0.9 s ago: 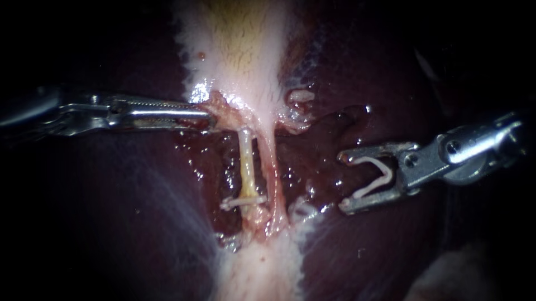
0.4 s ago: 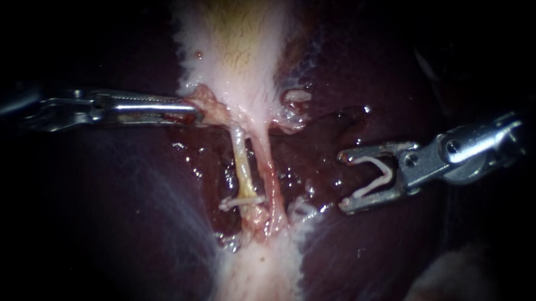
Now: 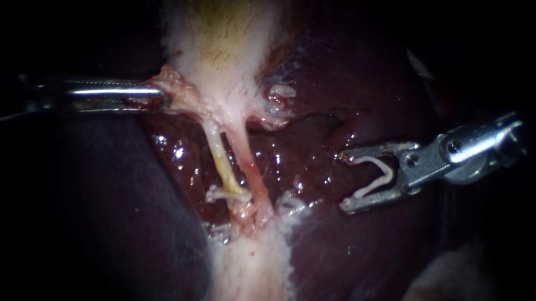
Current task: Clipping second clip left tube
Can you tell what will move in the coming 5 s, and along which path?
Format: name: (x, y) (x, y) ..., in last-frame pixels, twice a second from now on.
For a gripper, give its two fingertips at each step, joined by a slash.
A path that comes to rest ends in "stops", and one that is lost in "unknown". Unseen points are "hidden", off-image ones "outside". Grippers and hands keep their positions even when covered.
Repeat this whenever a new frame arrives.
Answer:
white surgical clip: (374, 176) (336, 190) (294, 196) (262, 192) (262, 185) (255, 178) (246, 180) (236, 198) (226, 216) (225, 228) (226, 232)
closed white clip: (229, 195) (229, 195) (229, 195) (229, 195) (228, 194) (228, 193) (226, 195) (223, 202) (219, 212) (216, 227) (217, 232)
yellowish tube: (223, 164) (223, 164) (223, 164) (223, 165) (223, 164) (223, 164) (222, 165) (220, 169) (217, 176) (215, 187) (216, 190)
right gripper: (341, 156)/(343, 207) (303, 170)/(304, 223) (263, 176)/(261, 228) (236, 175)/(229, 223) (237, 169)/(230, 216) (233, 162)/(224, 207) (226, 163)/(215, 210) (214, 180)/(204, 226) (200, 198)/(193, 245) (191, 213)/(190, 262) (191, 219)/(191, 267)

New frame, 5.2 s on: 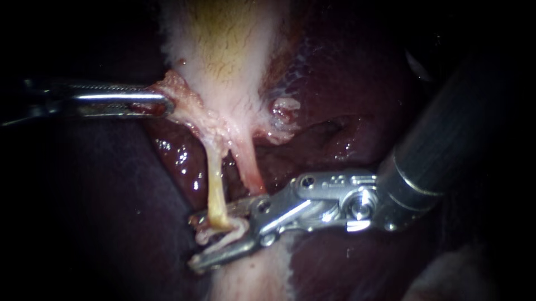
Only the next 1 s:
right gripper: (191, 221)/(191, 267) (190, 222)/(190, 254) (189, 224)/(190, 242)

